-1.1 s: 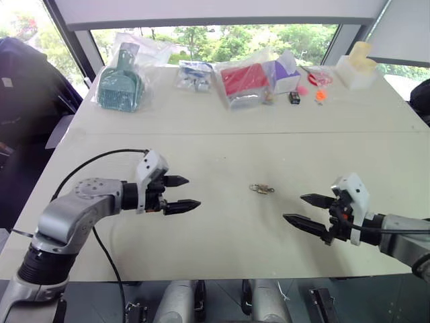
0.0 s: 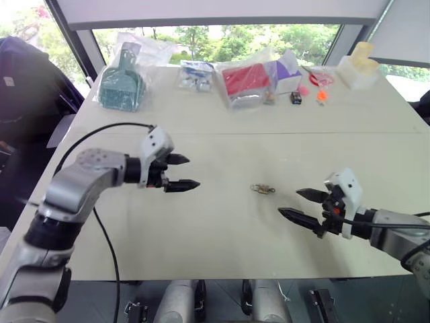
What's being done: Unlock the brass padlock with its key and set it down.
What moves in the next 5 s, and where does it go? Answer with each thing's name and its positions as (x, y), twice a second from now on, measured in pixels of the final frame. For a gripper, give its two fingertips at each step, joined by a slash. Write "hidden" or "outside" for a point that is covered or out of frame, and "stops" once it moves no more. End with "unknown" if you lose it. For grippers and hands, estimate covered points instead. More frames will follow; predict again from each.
brass padlock: (260, 188) (264, 190) (263, 189) (259, 188) (257, 188) (257, 188) (250, 171) (246, 156) (247, 150) (247, 142) (247, 134)
small silver key: (271, 190) (275, 191) (275, 191) (271, 190) (268, 190) (269, 190) (262, 170) (257, 154) (259, 148) (258, 141) (258, 132)
left gripper: (190, 160)/(200, 184) (247, 157)/(249, 181) (271, 181)/(272, 202) (270, 185)/(270, 194) (264, 185)/(263, 197) (262, 185)/(263, 194) (255, 166)/(256, 177) (251, 151)/(253, 163) (252, 144)/(254, 156) (253, 135)/(252, 148) (253, 126)/(249, 139)
right gripper: (277, 209)/(296, 192) (287, 208)/(308, 192) (294, 209)/(318, 194) (290, 208)/(315, 194) (287, 207)/(311, 193) (284, 207)/(308, 192) (267, 173)/(286, 167) (259, 152)/(269, 151) (259, 147)/(261, 146) (257, 140)/(259, 138) (254, 133)/(258, 132)

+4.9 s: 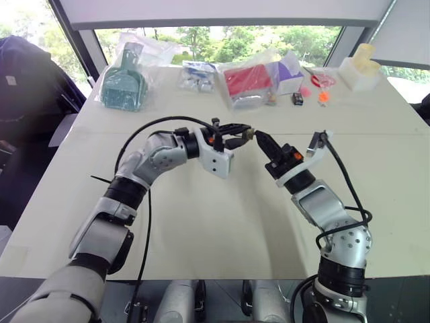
small silver key: (257, 133) (265, 128) (265, 130) (265, 130) (258, 133) (261, 133) (259, 135) hidden hidden hidden hidden
left gripper: (251, 127)/(248, 140) (258, 122)/(255, 137) (258, 124)/(255, 139) (257, 124)/(255, 139) (252, 118)/(252, 155) (231, 105)/(240, 141) (234, 100)/(243, 136) (239, 94)/(248, 131) (238, 96)/(246, 132) (236, 97)/(246, 131) (235, 92)/(246, 127)
right gripper: (255, 132)/(257, 131) (247, 139)/(262, 139) (249, 131)/(257, 129) (252, 133)/(255, 131) (246, 136)/(249, 134) (248, 136)/(251, 134) (246, 138)/(249, 136) (249, 140)/(252, 139) (244, 143)/(247, 141) (241, 143)/(243, 141) (239, 145)/(242, 143)

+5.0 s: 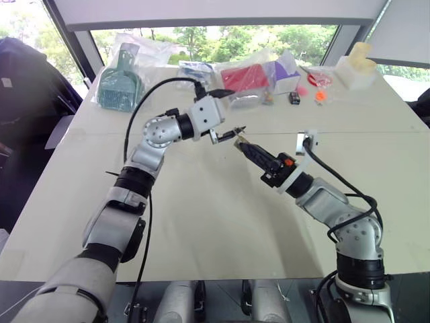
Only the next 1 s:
brass padlock: (241, 140) (245, 183) (259, 202)
left gripper: (235, 92)/(246, 127) (211, 130)/(223, 157) (210, 172)/(219, 200)
right gripper: (239, 145)/(242, 143) (243, 188)/(246, 186) (259, 206)/(261, 204)

